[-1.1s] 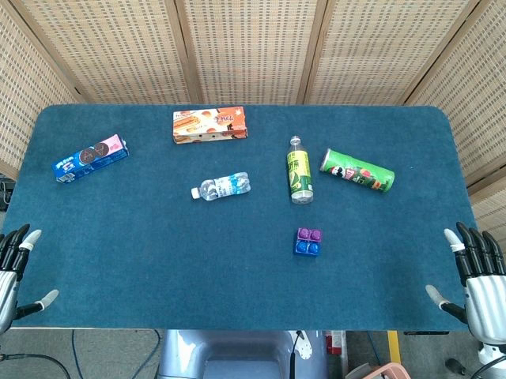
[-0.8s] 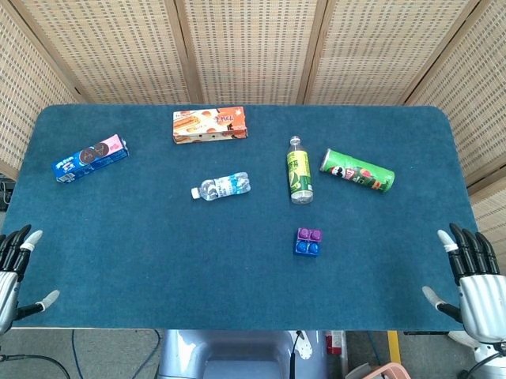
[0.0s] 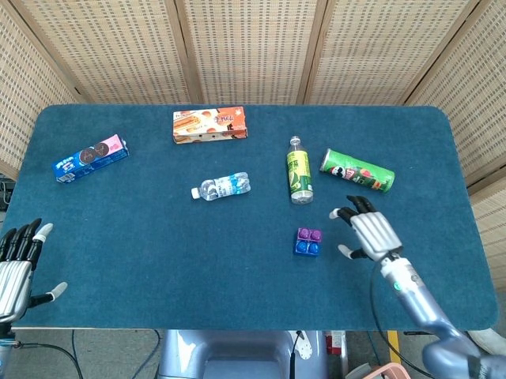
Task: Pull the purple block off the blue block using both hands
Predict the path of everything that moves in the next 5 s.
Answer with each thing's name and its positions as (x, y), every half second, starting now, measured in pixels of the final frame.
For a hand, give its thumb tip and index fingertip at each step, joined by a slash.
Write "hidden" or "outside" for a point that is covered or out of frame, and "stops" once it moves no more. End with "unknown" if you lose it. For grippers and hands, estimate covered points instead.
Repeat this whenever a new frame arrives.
purple block: (309, 235) (309, 235) (309, 235) (309, 233) (306, 230) (289, 217) (251, 193) (237, 196) (231, 199) (227, 201) (237, 194)
blue block: (307, 244) (307, 244) (307, 244) (307, 242) (303, 239) (285, 227) (243, 205) (228, 208) (222, 211) (217, 212) (206, 207)
left robot hand: (66, 283)/(51, 225) (66, 283)/(52, 224) (64, 282)/(48, 222) (64, 281)/(49, 222) (66, 280)/(52, 221) (70, 274)/(57, 216) (149, 242)/(147, 184) (188, 233)/(191, 177) (209, 232)/(212, 184) (217, 229)/(213, 190) (206, 223)/(204, 188)
right robot hand: (340, 246)/(330, 216) (309, 245)/(302, 220) (302, 244)/(296, 224) (304, 241)/(299, 222) (306, 236)/(301, 220) (291, 222)/(284, 208) (255, 199)/(245, 184) (239, 201)/(233, 186) (233, 204)/(228, 189) (230, 205)/(225, 190) (239, 198)/(234, 183)

